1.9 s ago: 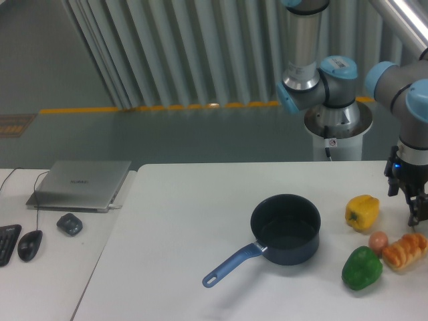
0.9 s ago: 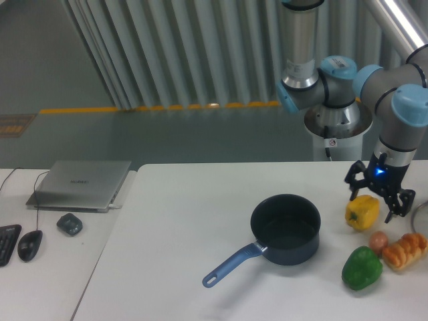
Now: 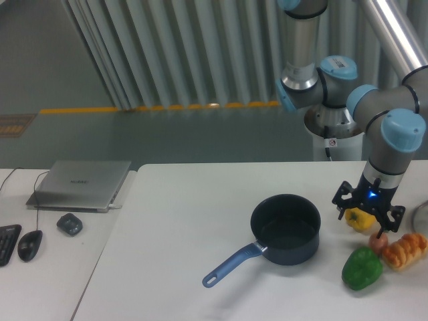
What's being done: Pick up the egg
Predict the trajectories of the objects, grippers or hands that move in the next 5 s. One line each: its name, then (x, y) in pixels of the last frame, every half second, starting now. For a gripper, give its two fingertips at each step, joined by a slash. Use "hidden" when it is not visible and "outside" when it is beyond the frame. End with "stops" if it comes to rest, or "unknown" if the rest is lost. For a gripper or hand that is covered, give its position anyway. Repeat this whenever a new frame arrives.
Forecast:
black two-finger gripper: (340, 219)/(379, 237) (341, 221)/(379, 241) (350, 223)/(389, 243) (352, 223)/(389, 243) (356, 227)/(393, 248) (358, 229)/(396, 250) (355, 230)/(392, 251) (357, 231)/(392, 251) (358, 232)/(388, 250) (358, 234)/(384, 249) (361, 234)/(384, 248)

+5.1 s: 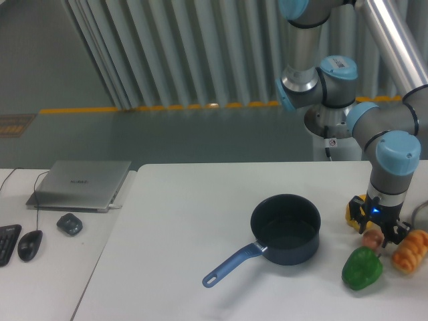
brown egg: (372, 239) (375, 241) (376, 242) (374, 242) (371, 240) (372, 237) (376, 224) (374, 208) (371, 197) (366, 194) (361, 194)
black two-finger gripper: (361, 233)/(384, 247) (358, 232)/(385, 248) (356, 231)/(386, 249) (356, 234)/(384, 250) (361, 238)/(379, 249) (362, 235)/(380, 245) (365, 222)/(384, 233) (364, 206)/(384, 217) (361, 194)/(380, 206) (356, 191)/(375, 203) (351, 191)/(370, 203)

